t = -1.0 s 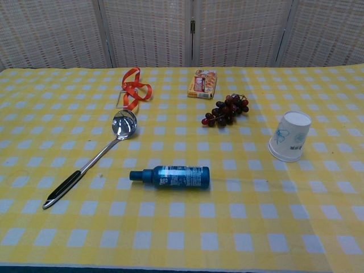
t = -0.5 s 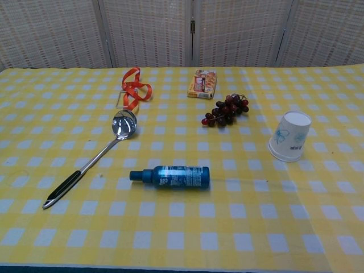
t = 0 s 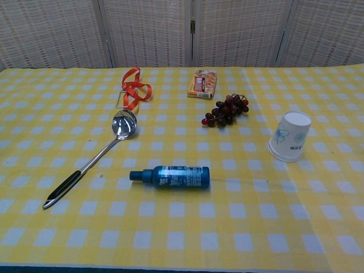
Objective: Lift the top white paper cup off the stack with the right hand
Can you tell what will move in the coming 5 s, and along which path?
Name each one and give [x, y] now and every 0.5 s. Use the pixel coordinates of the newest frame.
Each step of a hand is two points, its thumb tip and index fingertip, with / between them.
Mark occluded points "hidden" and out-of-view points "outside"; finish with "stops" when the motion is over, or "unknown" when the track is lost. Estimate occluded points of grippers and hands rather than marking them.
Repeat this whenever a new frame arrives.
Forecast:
white paper cup with blue flowers: [290, 137] [290, 137] [290, 137] [290, 137] [289, 136] [290, 129] [297, 102] [286, 95] [260, 129] [258, 139] [255, 139]
robot hand: outside [339, 125]/[308, 94] [322, 127]/[294, 100] [309, 128]/[286, 107] [304, 126]/[284, 111] [305, 120]/[286, 106] [317, 93]/[294, 77] [306, 85]/[281, 69] [274, 120]/[254, 106] [271, 132]/[251, 117] [271, 130]/[245, 110]

